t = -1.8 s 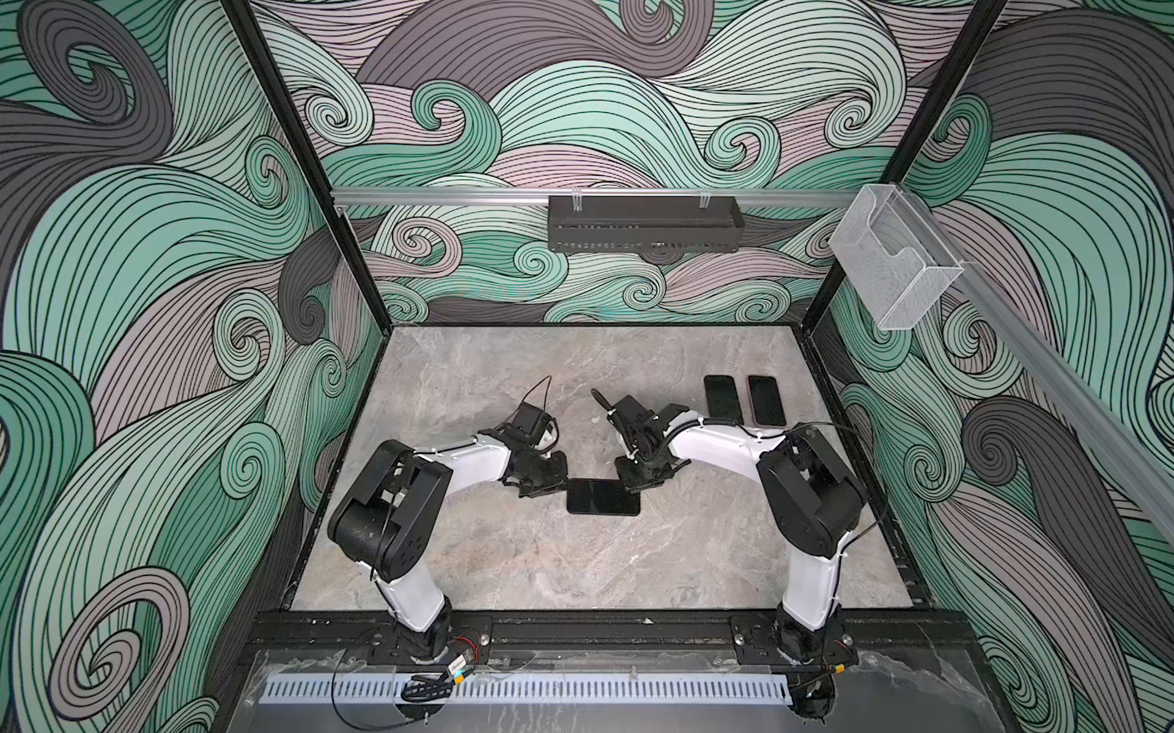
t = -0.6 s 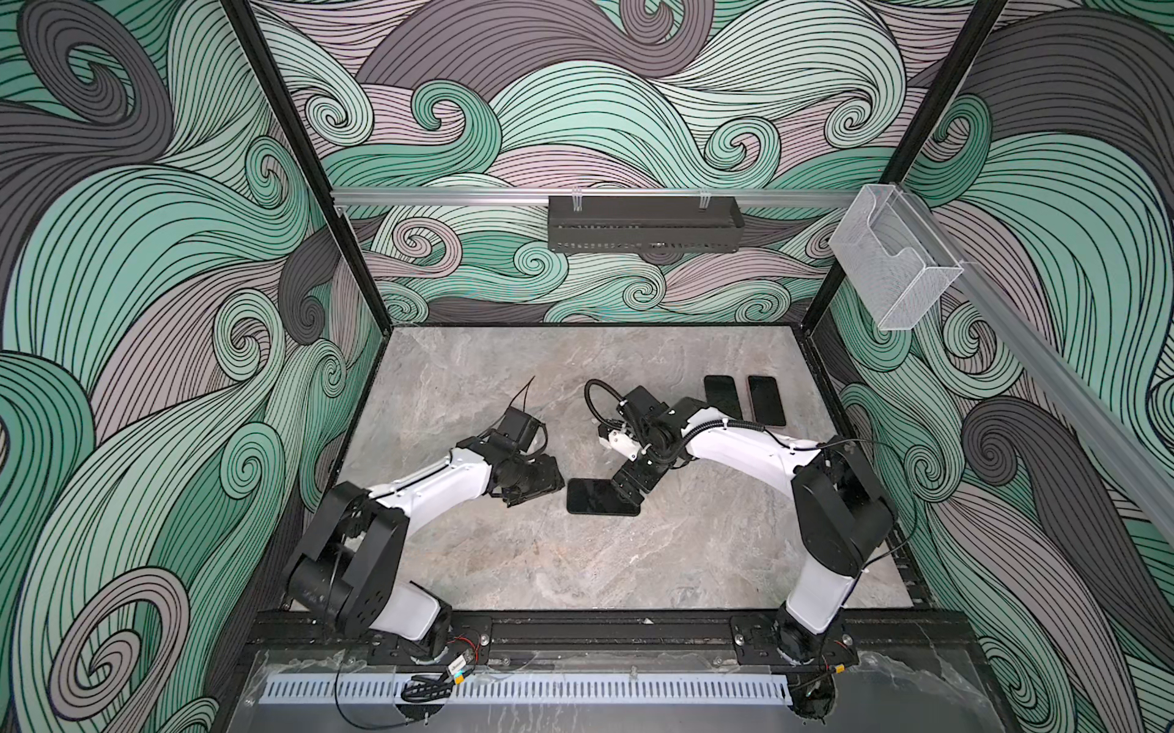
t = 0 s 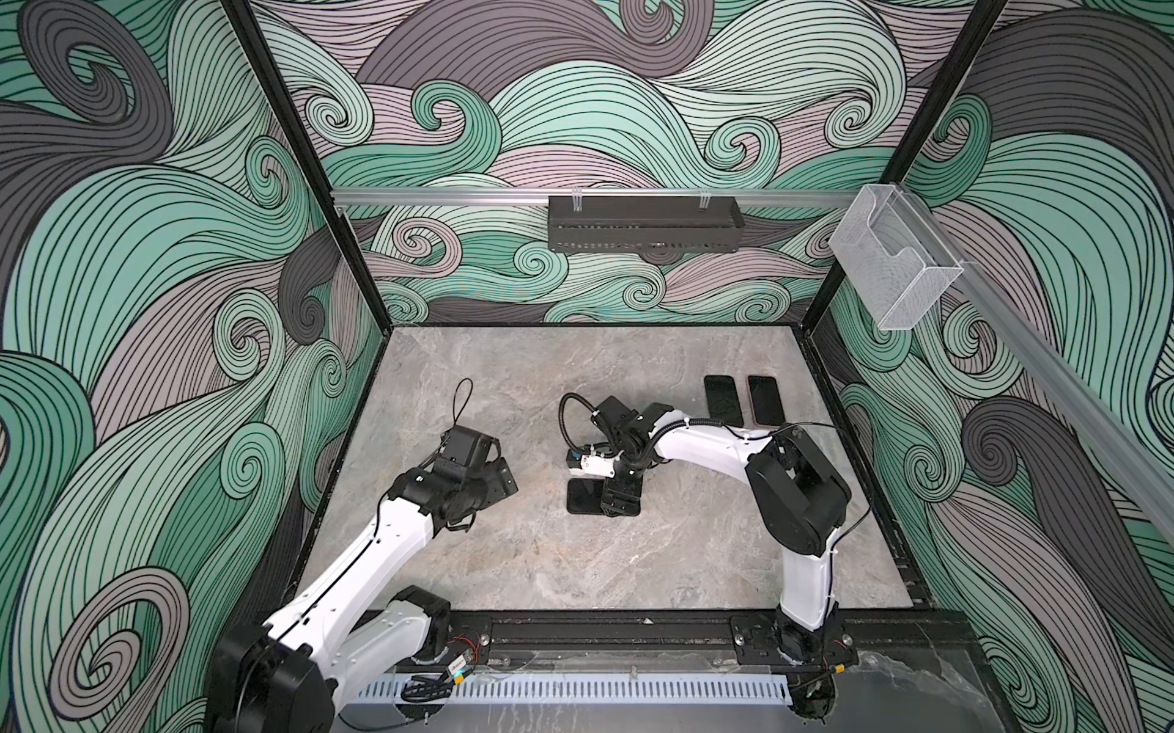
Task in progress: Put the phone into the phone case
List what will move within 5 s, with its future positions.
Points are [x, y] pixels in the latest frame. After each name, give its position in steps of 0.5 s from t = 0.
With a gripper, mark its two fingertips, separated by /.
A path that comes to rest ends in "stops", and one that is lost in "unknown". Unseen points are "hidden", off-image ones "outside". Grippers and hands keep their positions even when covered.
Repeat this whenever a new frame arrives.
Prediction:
black phone in case: [604, 497] [607, 490] [611, 484] [620, 470] [645, 431] [666, 405] [680, 399] stops
robot's left gripper: [470, 500]/[509, 479] [450, 506]/[493, 481] [448, 506]/[492, 481] [450, 506]/[494, 483] [451, 505]/[495, 483] [450, 503]/[495, 482] [448, 501]/[494, 480] [442, 497]/[488, 477] [428, 469]/[476, 453] [414, 435]/[460, 424] [414, 427]/[459, 417]
robot's right gripper: [610, 515]/[616, 475] [607, 515]/[610, 475] [608, 509]/[614, 479] [613, 479]/[631, 456] [633, 429]/[659, 417] [658, 406]/[687, 405] [670, 399]/[699, 401] [670, 399]/[698, 402] [662, 399]/[700, 404] [686, 400]/[726, 395] [727, 427]/[768, 427]

